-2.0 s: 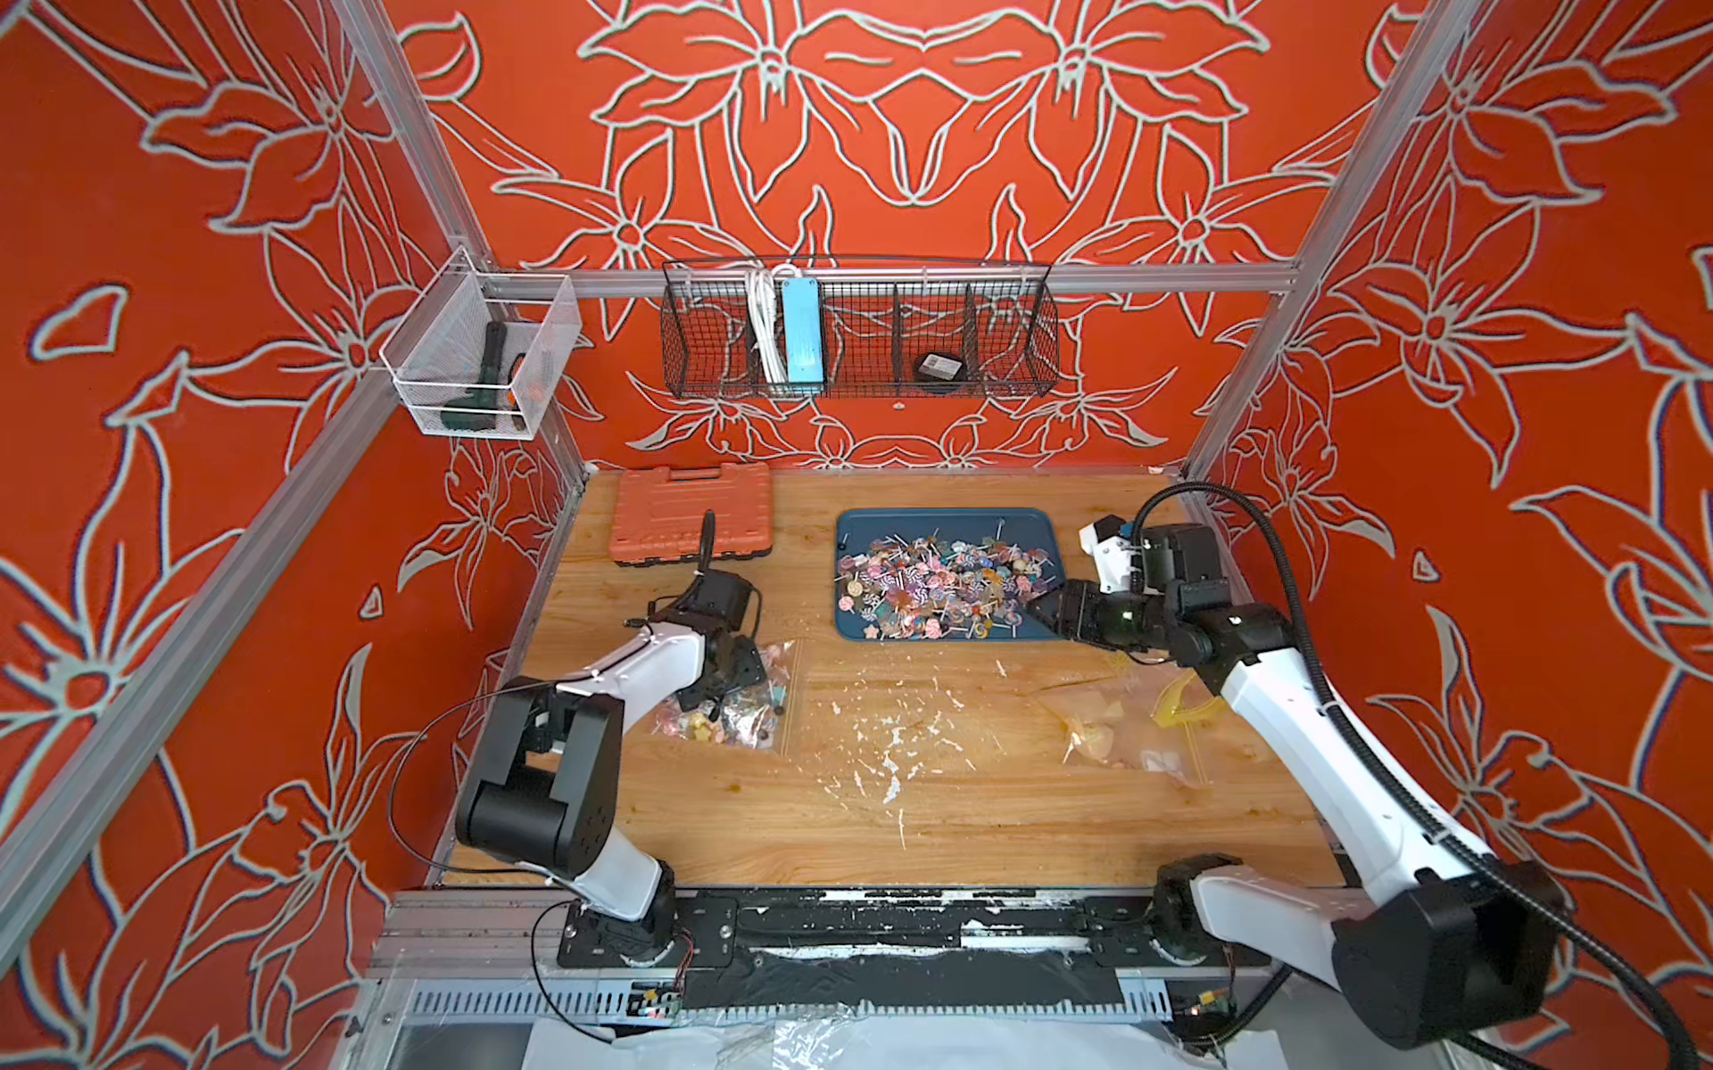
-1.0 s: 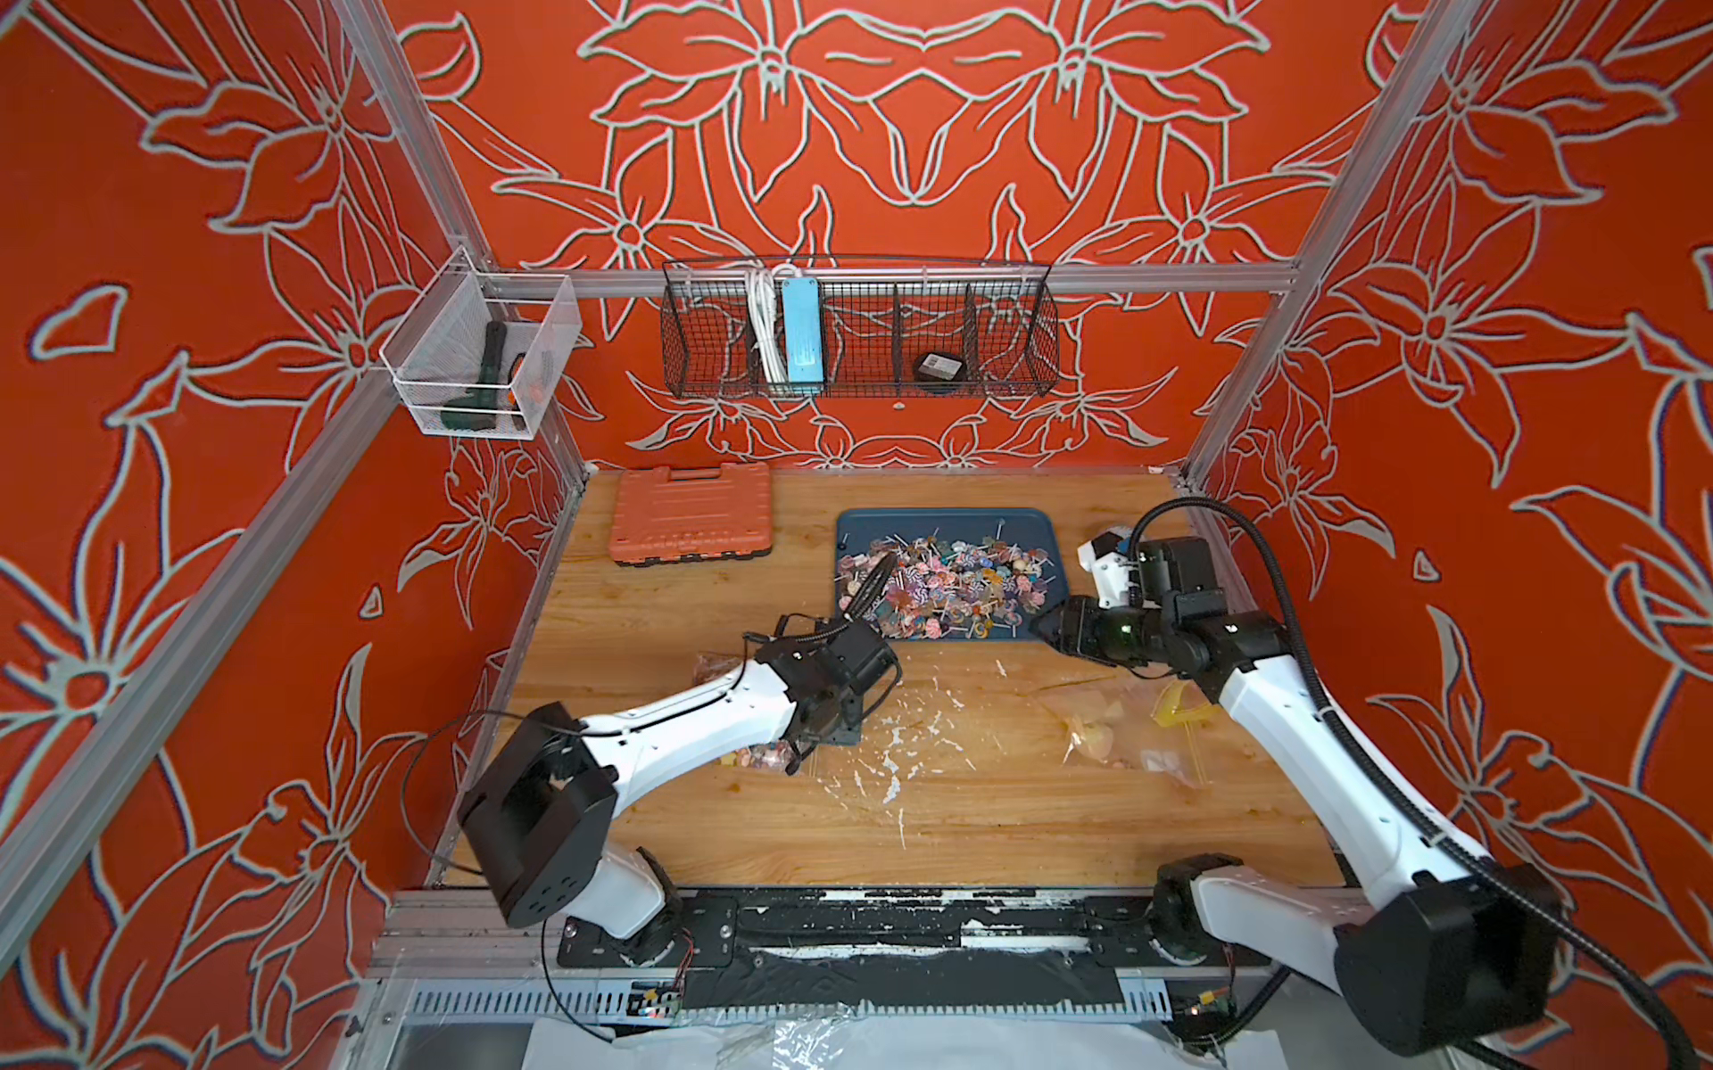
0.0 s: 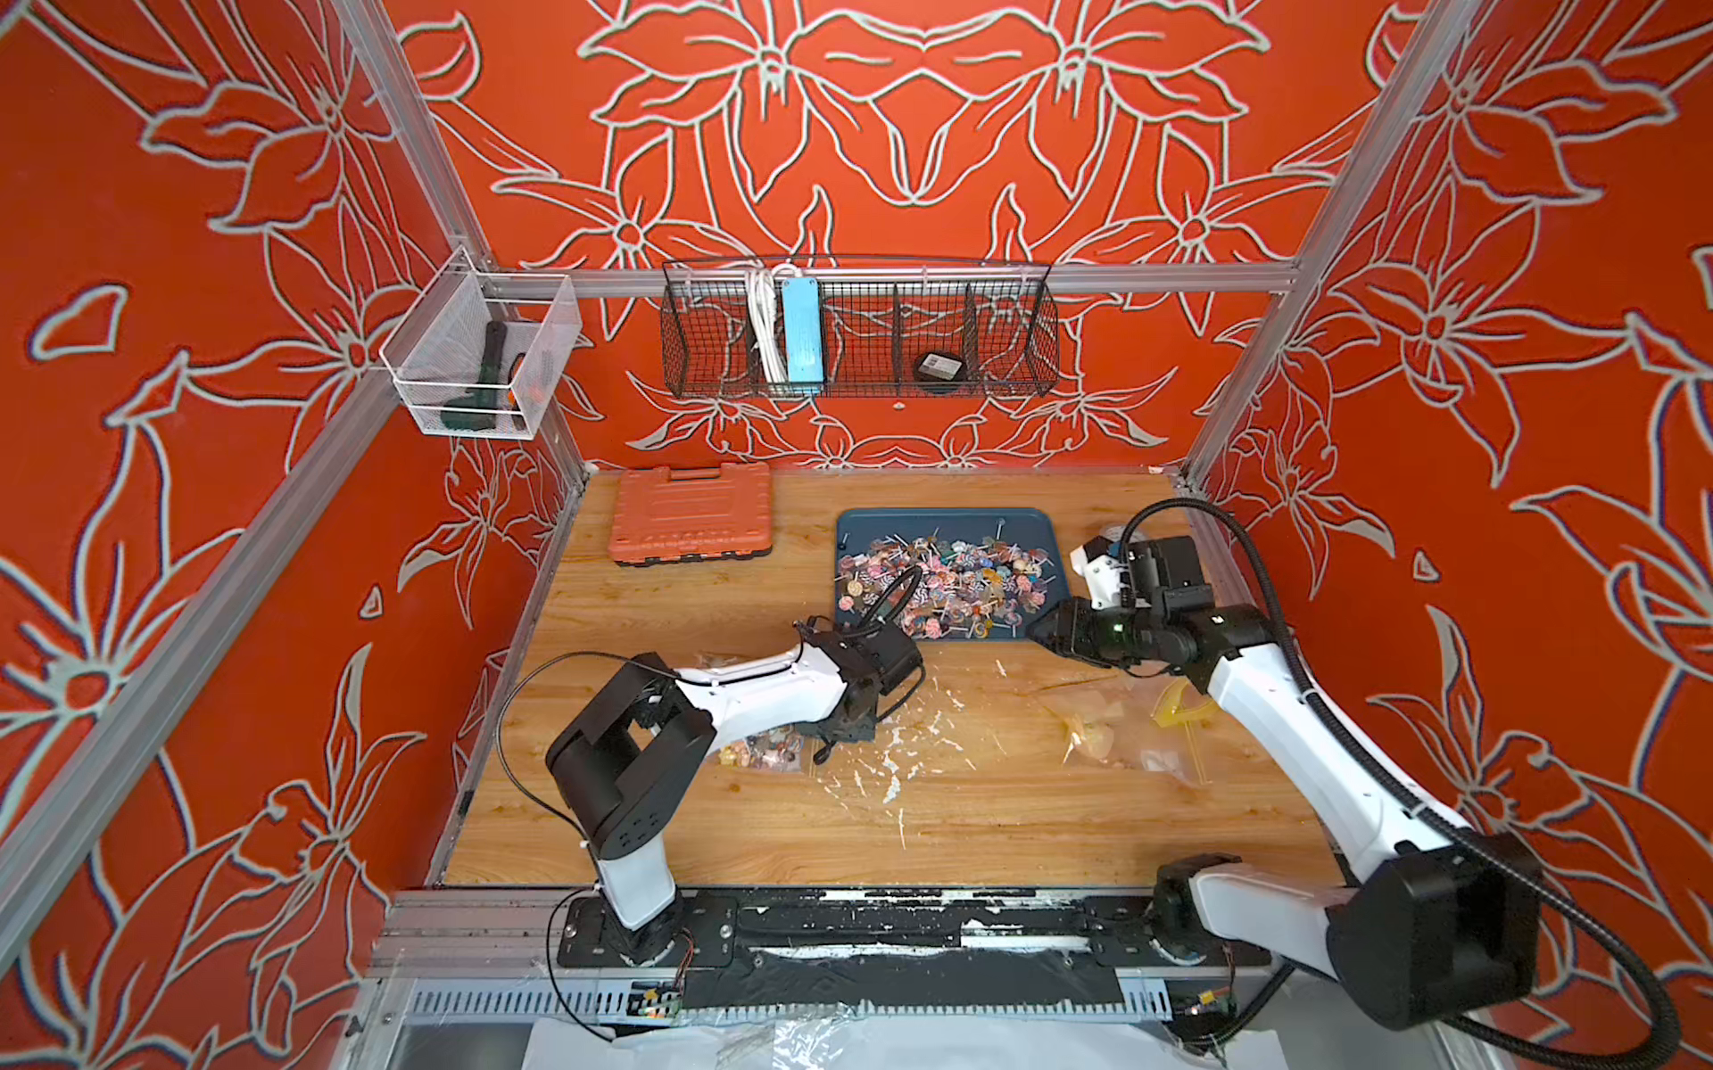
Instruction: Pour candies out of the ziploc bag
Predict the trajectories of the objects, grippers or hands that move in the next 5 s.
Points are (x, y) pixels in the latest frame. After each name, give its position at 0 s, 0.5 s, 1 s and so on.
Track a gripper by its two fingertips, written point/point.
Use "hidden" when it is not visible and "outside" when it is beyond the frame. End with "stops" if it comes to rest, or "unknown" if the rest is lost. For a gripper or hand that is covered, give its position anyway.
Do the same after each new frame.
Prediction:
robot's right gripper: (1027, 631)/(1047, 637) (1027, 632)/(1047, 638) (1027, 632)/(1047, 638) (1026, 632)/(1046, 638) (998, 639)/(1016, 644) (875, 712)/(888, 714) (831, 714)/(842, 717) (825, 706)/(834, 709) (819, 695)/(827, 698) stops

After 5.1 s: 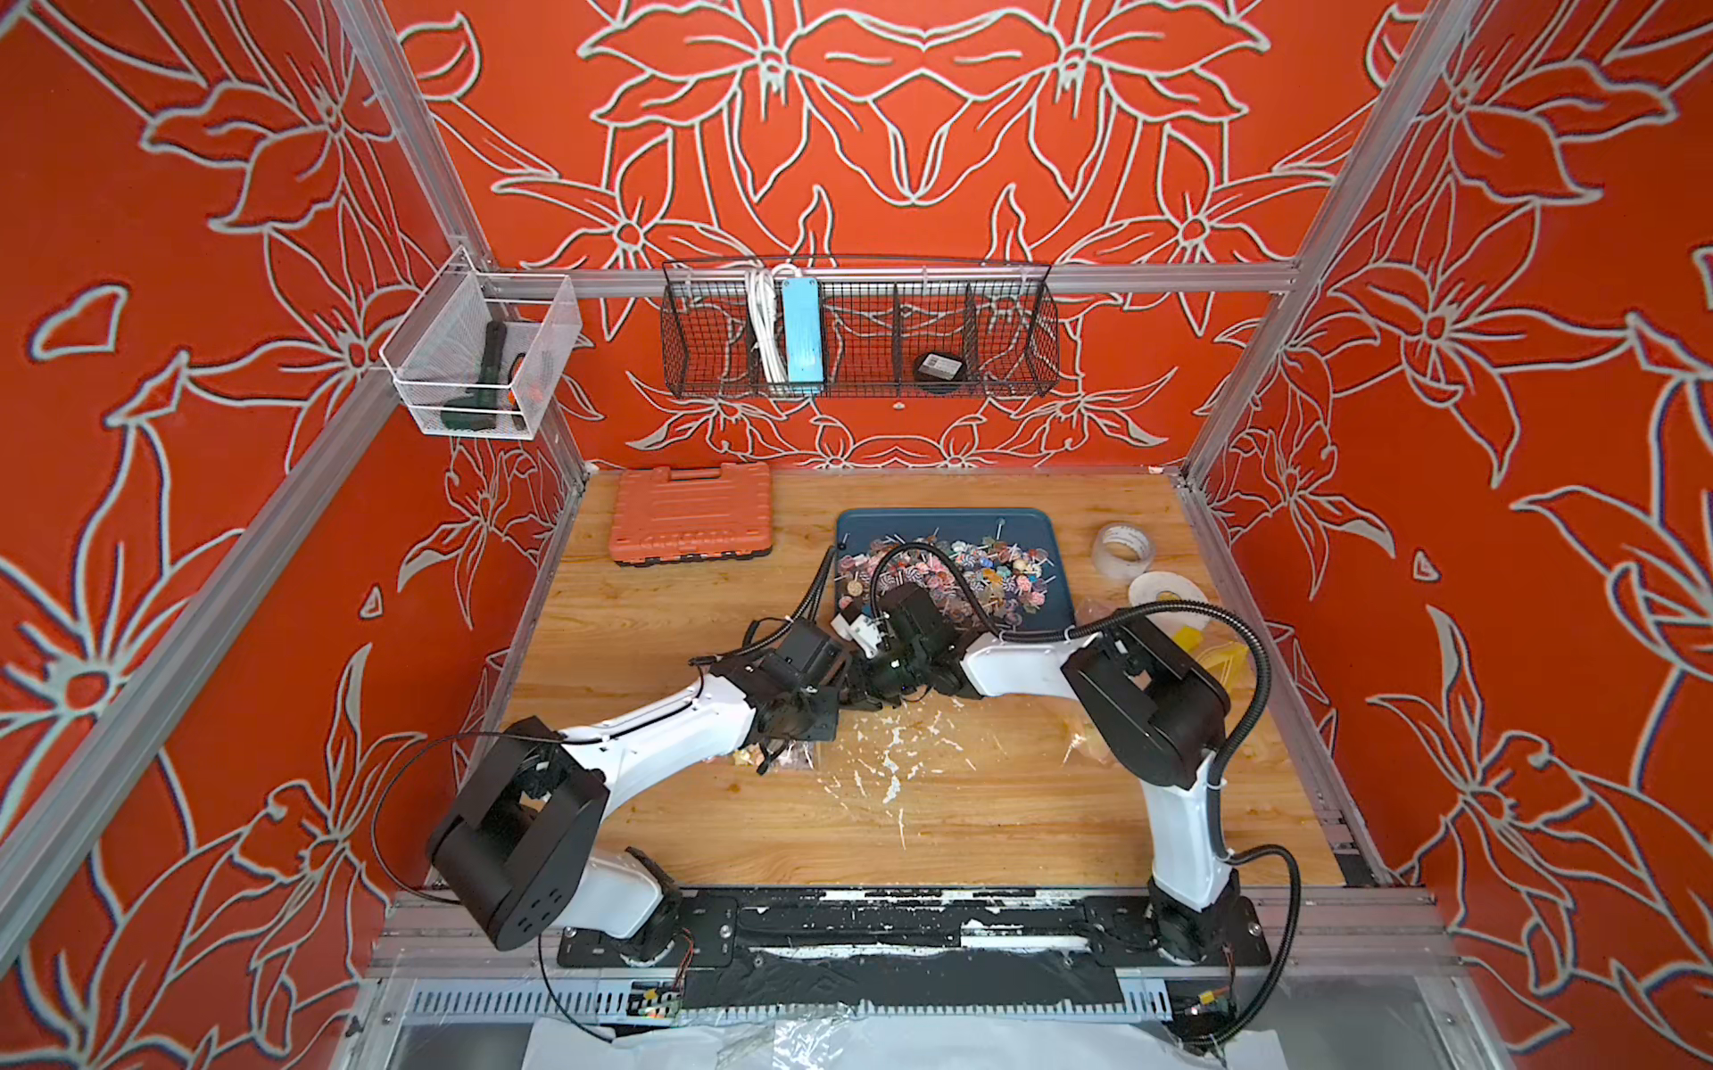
robot's left gripper: (816, 717)/(816, 717) (813, 717)/(813, 717) (811, 714)/(811, 714) (812, 714)/(812, 714) (813, 714)/(813, 714) (811, 715)/(811, 715) (811, 715)/(811, 715) (811, 715)/(811, 715) (814, 709)/(814, 709) (804, 661)/(804, 661) (816, 676)/(816, 676)
robot's right gripper: (816, 704)/(820, 705) (817, 707)/(823, 708) (823, 712)/(828, 713) (818, 703)/(824, 705) (811, 696)/(816, 697) (812, 698)/(816, 699) (814, 703)/(816, 703) (815, 706)/(815, 706) (828, 706)/(828, 706) (848, 713)/(848, 713) (856, 709)/(873, 708)

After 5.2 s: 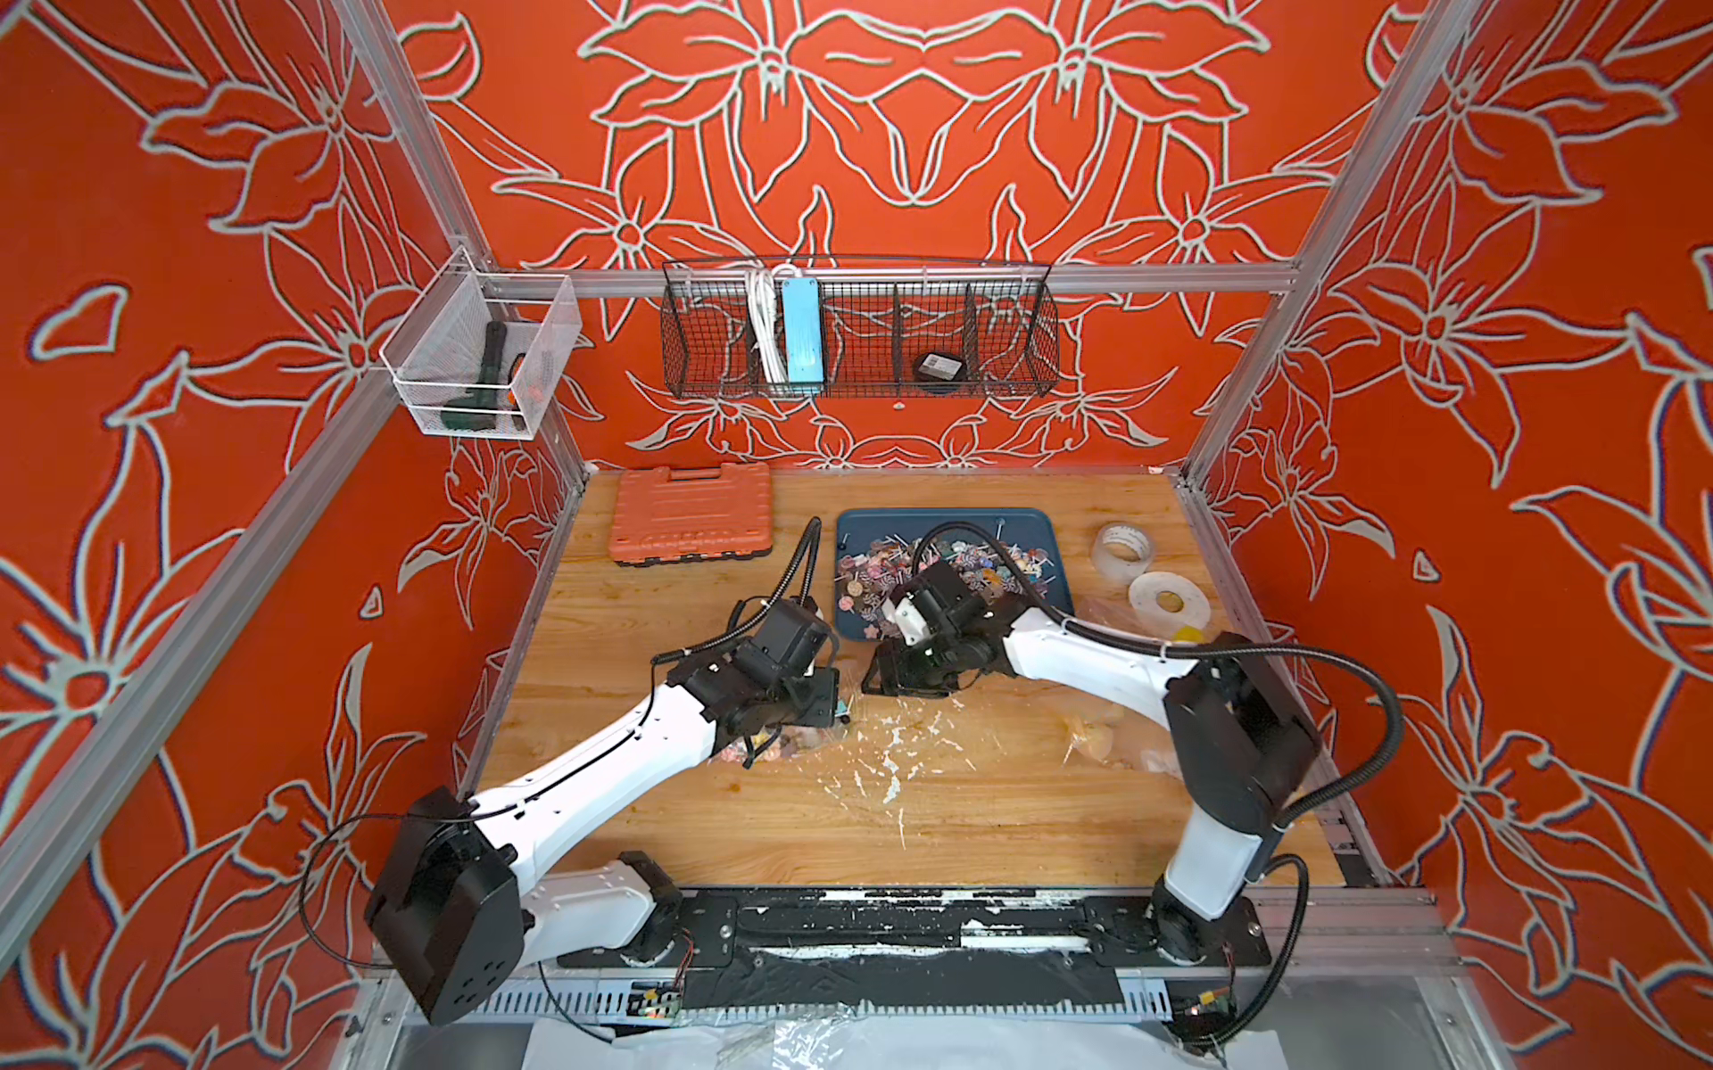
clear ziploc bag of candies: (776, 714) (779, 715) (784, 717) (787, 717) (795, 714) (859, 712) (870, 709) stops
robot's left gripper: (823, 696)/(823, 696) (836, 697)/(836, 697) (830, 703)/(854, 706) (774, 673)/(817, 673) (754, 696)/(797, 691) (766, 720)/(803, 714) (783, 732)/(819, 726) (808, 730)/(824, 727) stops
robot's right gripper: (865, 689)/(894, 690) (840, 669)/(868, 692) (821, 687)/(842, 706) (822, 697)/(826, 700) (845, 702)/(845, 702) (914, 686)/(914, 686) stops

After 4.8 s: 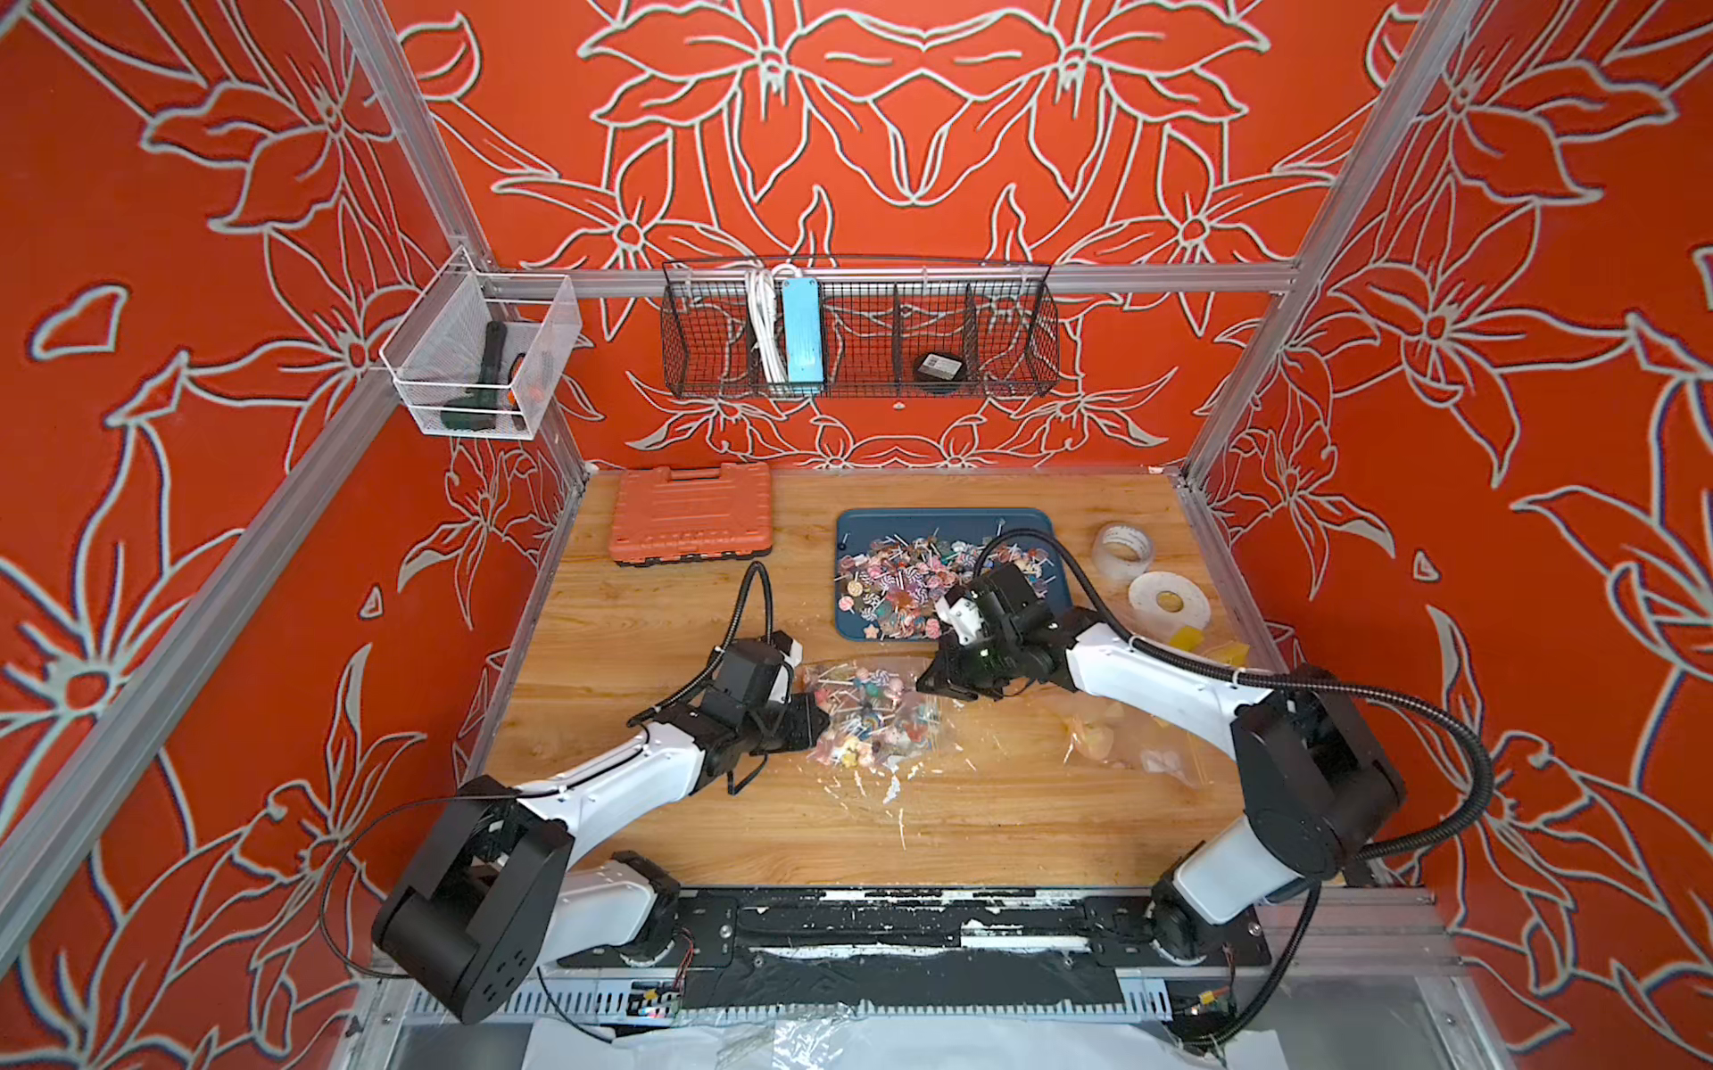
clear ziploc bag of candies: (875, 717) (875, 717) (875, 717) (875, 717) (881, 709) (886, 698) (901, 664) (922, 610) (957, 574) (975, 566) (976, 565)
robot's left gripper: (823, 723)/(829, 722) (821, 723)/(825, 722) (820, 724)/(826, 723) (826, 721)/(826, 721) (825, 709)/(825, 709) (824, 715)/(824, 715) (844, 702)/(844, 702) (877, 632)/(877, 632) (925, 563)/(925, 563) (948, 520)/(948, 520) (913, 556)/(930, 556)
robot's right gripper: (919, 686)/(919, 686) (919, 688)/(920, 688) (919, 688)/(920, 688) (920, 688)/(920, 688) (916, 666)/(916, 666) (912, 648)/(912, 648) (912, 621)/(912, 621) (926, 558)/(926, 558) (963, 522)/(963, 522) (982, 511)/(982, 511) (981, 511)/(981, 511)

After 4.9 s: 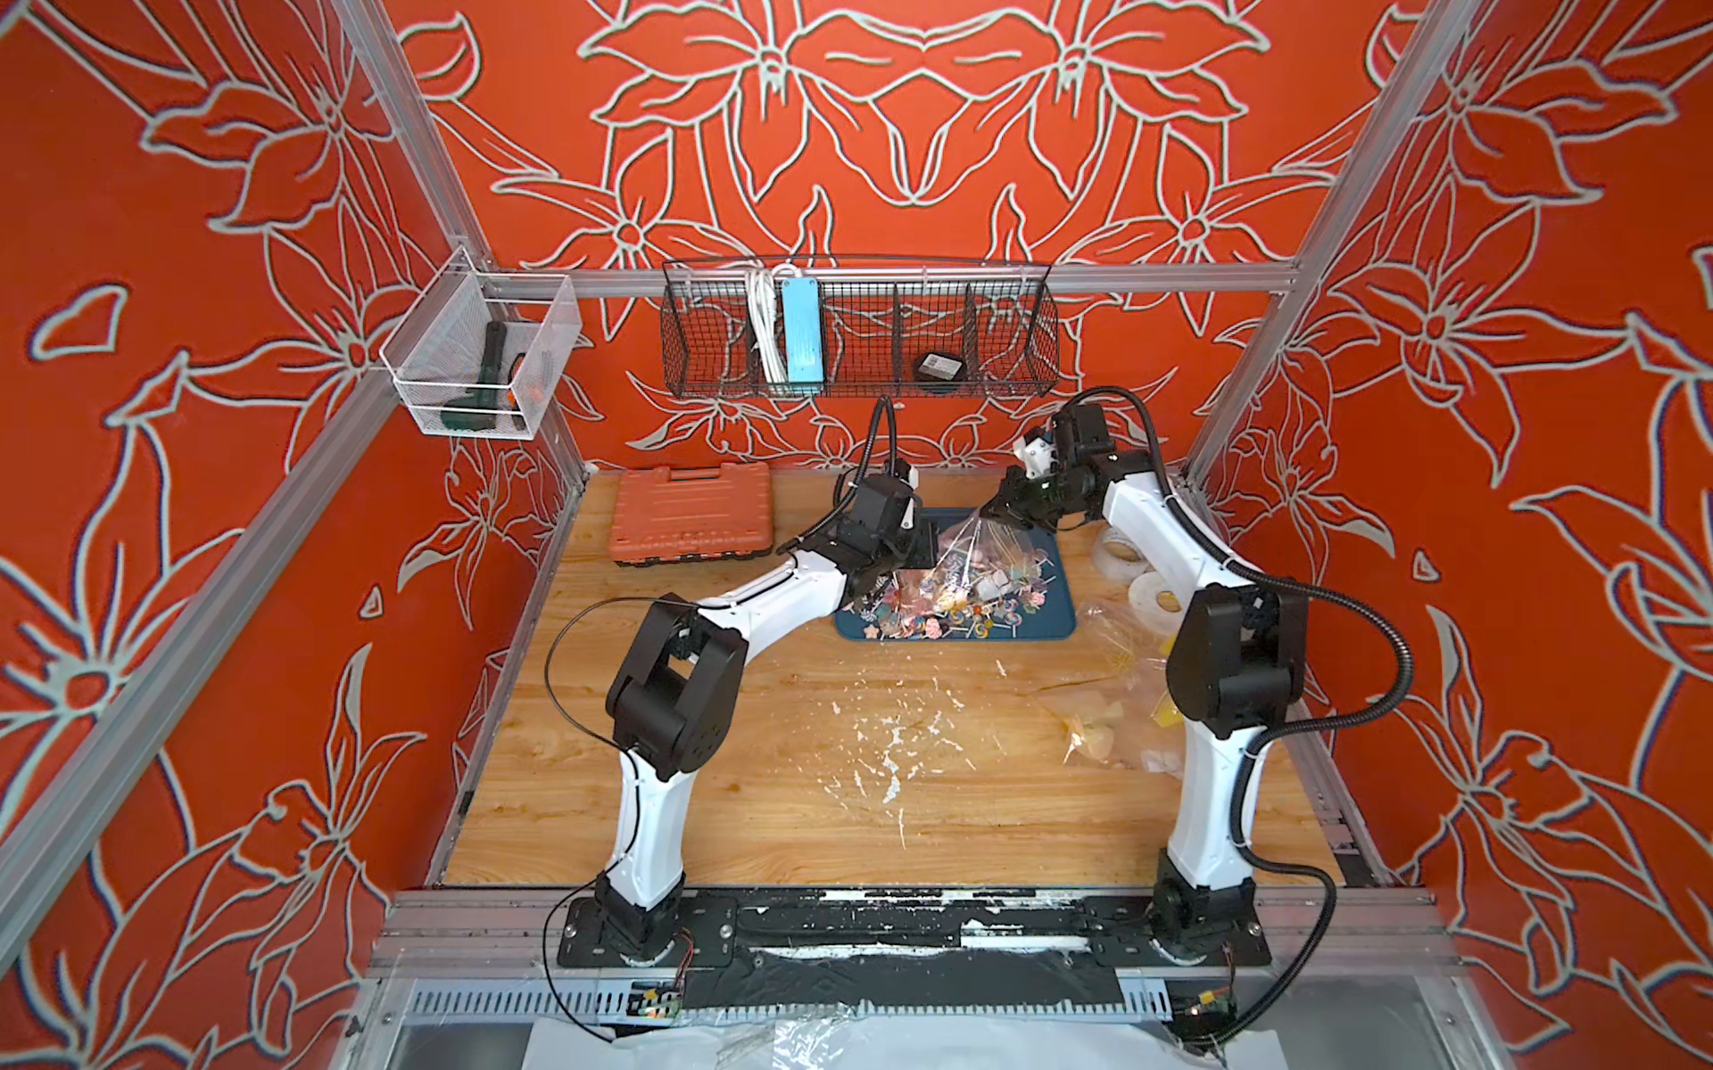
robot's left gripper: (932, 536)/(934, 536) (891, 592)/(921, 590) (894, 604)/(927, 600) (909, 591)/(935, 587) (913, 591)/(937, 587) (919, 592)/(930, 590) (925, 584)/(925, 584) (925, 563)/(925, 563) (928, 530)/(928, 530) (933, 514)/(933, 514) (938, 515)/(938, 515)

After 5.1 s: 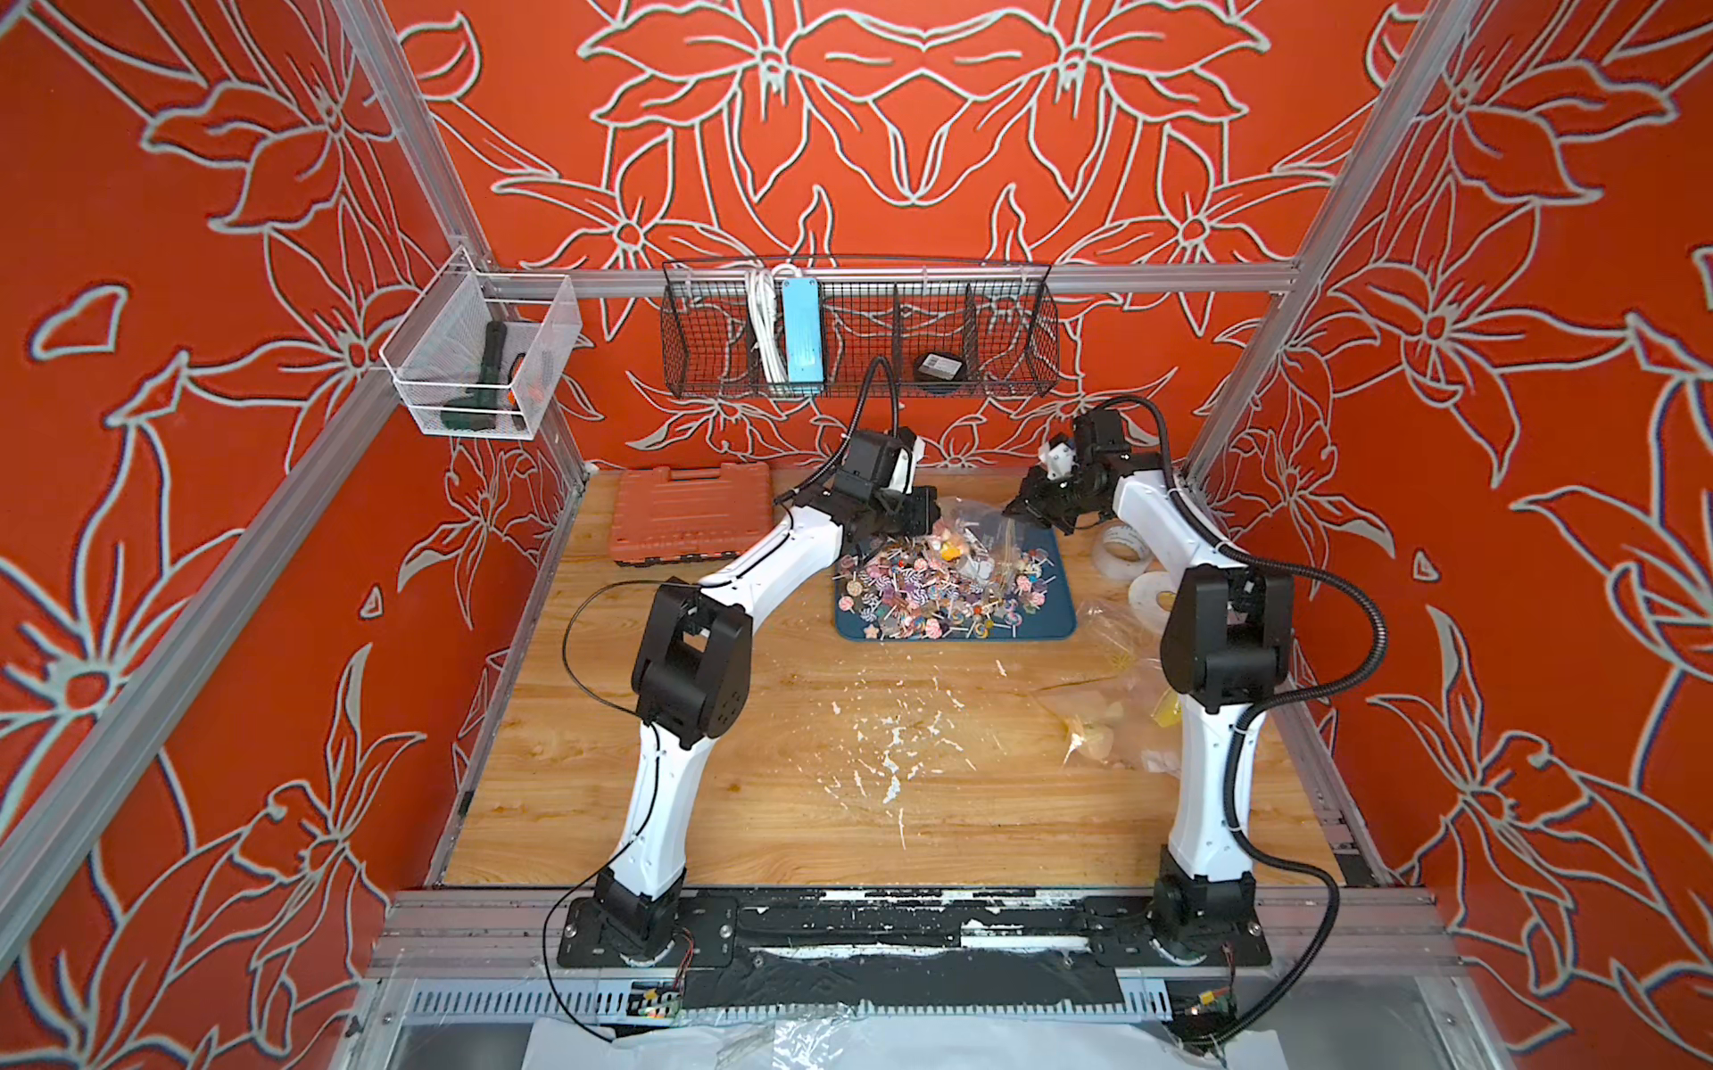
clear ziploc bag of candies: (974, 540) (980, 538) (977, 535) (974, 534) (967, 531) (962, 530) (954, 530) (942, 528) (929, 525) stops
robot's left gripper: (940, 512)/(940, 512) (949, 507)/(949, 507) (949, 501)/(949, 501) (941, 501)/(941, 501) (938, 498)/(938, 498) (940, 491)/(940, 491) (934, 491)/(934, 491) (919, 486)/(919, 486) (908, 485)/(908, 485) (904, 481)/(904, 481) (903, 467)/(903, 467)
robot's right gripper: (1006, 511)/(1006, 511) (1008, 498)/(1008, 498) (1003, 504)/(1003, 504) (1000, 503)/(1000, 503) (991, 506)/(991, 506) (981, 508)/(981, 508) (975, 511)/(975, 511) (962, 515)/(962, 515) (948, 519)/(948, 519) stops

